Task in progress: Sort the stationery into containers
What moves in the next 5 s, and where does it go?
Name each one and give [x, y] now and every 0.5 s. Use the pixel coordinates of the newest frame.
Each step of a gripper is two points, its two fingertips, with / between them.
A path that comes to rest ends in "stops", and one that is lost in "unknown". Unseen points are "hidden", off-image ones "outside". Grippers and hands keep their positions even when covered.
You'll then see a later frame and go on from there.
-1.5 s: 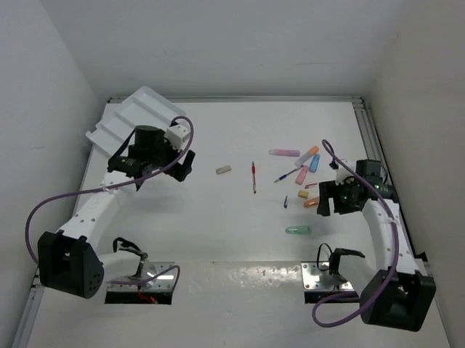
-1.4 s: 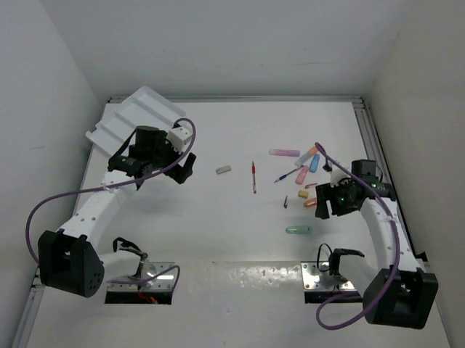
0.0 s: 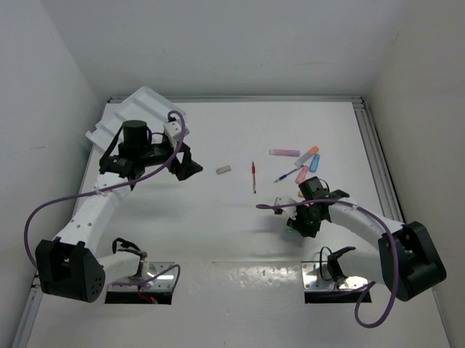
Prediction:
green correction tape: [298, 230] [269, 198] [241, 167] [218, 144] [209, 136] [190, 120] [159, 110] [164, 104] [167, 115] hidden [170, 118]
left gripper: [186, 179]/[203, 169] [195, 164]/[208, 156] [205, 148]/[213, 142] [209, 136]/[214, 132] [202, 133]/[207, 128] [187, 120]/[190, 117] [156, 110]/[160, 107] [161, 104]/[165, 100] [161, 110]/[173, 103] [163, 122]/[176, 114] [165, 134]/[178, 126]
right gripper: [292, 227]/[307, 236] [267, 199]/[277, 207] [242, 171]/[248, 179] [225, 154]/[229, 160] [222, 156]/[231, 161] [227, 154]/[240, 160] [269, 162]/[281, 165] [288, 174]/[301, 170] [302, 185]/[315, 180] [302, 193]/[317, 197] [304, 200]/[316, 207]

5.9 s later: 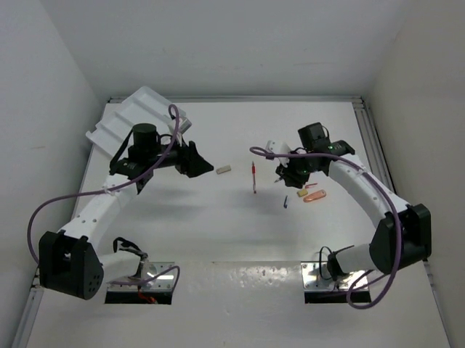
orange correction tape: [315, 196] [314, 197] [313, 198] [308, 195] [276, 169] [248, 159] [240, 163] [195, 124] [171, 105] [174, 113] [174, 115]
left gripper: [202, 174]/[214, 168] [203, 173]/[215, 167] [205, 175]/[217, 169] [207, 175]/[219, 170] [216, 174]/[225, 169] [234, 170]/[240, 166] [236, 160]/[240, 156] [191, 122]/[196, 119] [165, 102]/[171, 97] [162, 105]/[172, 98] [153, 110]/[164, 108]
right gripper: [286, 183]/[296, 188] [302, 189]/[313, 194] [306, 193]/[315, 199] [305, 192]/[313, 200] [280, 169]/[283, 177] [253, 162]/[252, 170] [246, 166]/[246, 173] [257, 162]/[265, 167] [271, 161]/[283, 164] [287, 166]/[301, 164] [300, 170]/[314, 168]

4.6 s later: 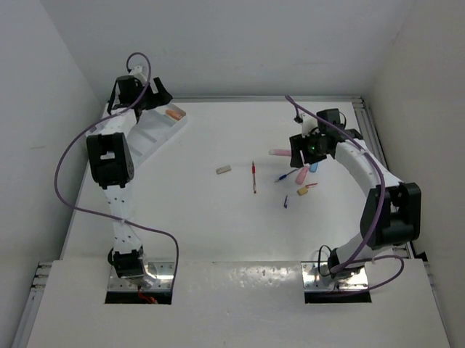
blue correction tape: [315, 163] hidden [315, 163] [317, 163] [304, 148] [254, 158] [237, 158] hidden hidden [158, 99] [159, 100]
left gripper: [161, 106]/[173, 98] [149, 112]/[161, 112] [152, 135]/[165, 134] [153, 140]/[168, 138] [173, 145]/[187, 137] [213, 150]/[220, 145] [224, 154]/[229, 150] [227, 156]/[231, 152] [206, 140]/[210, 136] [164, 108]/[168, 103] [154, 100]/[161, 93]
right gripper: [291, 167]/[307, 164] [303, 172]/[317, 170] [307, 164]/[321, 163] [313, 164]/[322, 165] [303, 153]/[310, 158] [257, 162]/[261, 169] [240, 162]/[245, 168] [231, 163]/[240, 171] [240, 165]/[252, 173] [263, 165]/[275, 168] [277, 166]/[289, 167]

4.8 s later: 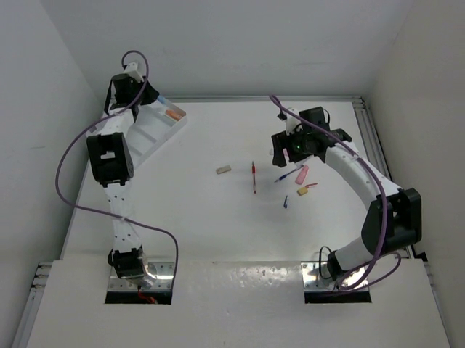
blue correction tape: [158, 98] [161, 105] stops
pink correction tape: [302, 175] [302, 175] [302, 175] [302, 175] [303, 175] [289, 160] [255, 168] [238, 175] stops
left gripper: [155, 100]/[160, 94] [152, 99]/[163, 91] [148, 118]/[160, 118] [153, 144]/[168, 143] [149, 144]/[164, 136] [158, 139]/[172, 129] [198, 156]/[207, 150] [225, 174]/[231, 169] [232, 180]/[236, 174] stops
right gripper: [273, 164]/[286, 166] [282, 170]/[295, 169] [292, 181]/[307, 178] [293, 180]/[309, 179] [297, 179]/[307, 179] [287, 168]/[294, 170] [258, 173]/[263, 179] [242, 178]/[248, 185] [240, 178]/[246, 184] stops

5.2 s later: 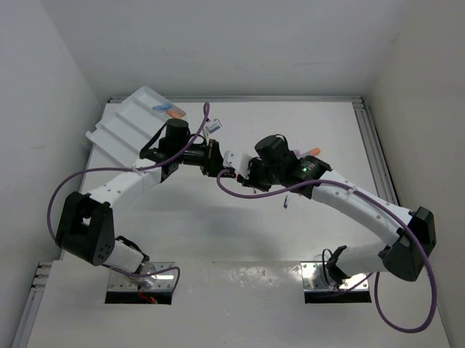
pink correction tape: [236, 174] [225, 162] [161, 101] hidden [160, 109] hidden [166, 114] [166, 114] hidden [166, 114] [166, 114]
left gripper: [232, 178]/[236, 174] [216, 162]/[220, 158] [155, 110]/[160, 109] [149, 112]/[155, 110] [153, 113]/[159, 111] [151, 113]/[158, 111] [161, 113]/[174, 111] [164, 113]/[180, 113] [170, 141]/[184, 134] [176, 170]/[190, 158] [175, 172]/[190, 163]
right gripper: [238, 178]/[246, 186] [239, 177]/[263, 194] [259, 171]/[276, 187] [262, 171]/[278, 186] [262, 171]/[277, 187] [261, 172]/[276, 188] [261, 174]/[275, 189] [276, 173]/[288, 181] [291, 183]/[303, 187] [302, 191]/[314, 194] [312, 163]/[328, 165]

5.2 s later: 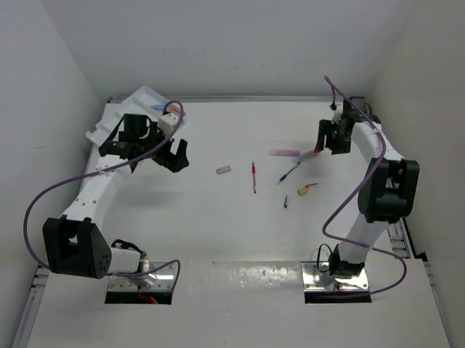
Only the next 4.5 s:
orange-capped highlighter: [307, 156] [307, 156] [307, 156] [313, 157] [316, 156] [284, 156] [255, 173] [242, 157] [237, 155] [235, 155]
left gripper: [174, 172]/[189, 163] [163, 168]/[175, 158] [160, 167]/[172, 159] [160, 164]/[171, 156] [163, 162]/[175, 153] [181, 157]/[196, 148] [208, 163]/[220, 157] [210, 165]/[222, 159] [217, 166]/[229, 159] [222, 166]/[234, 159]
right gripper: [315, 152]/[333, 154] [295, 151]/[316, 159] [297, 150]/[317, 158] [305, 153]/[320, 159] [311, 156]/[318, 160] [280, 154]/[288, 158] [250, 174]/[260, 179] [237, 156]/[244, 160] [232, 153]/[240, 156] [230, 153]/[238, 155]

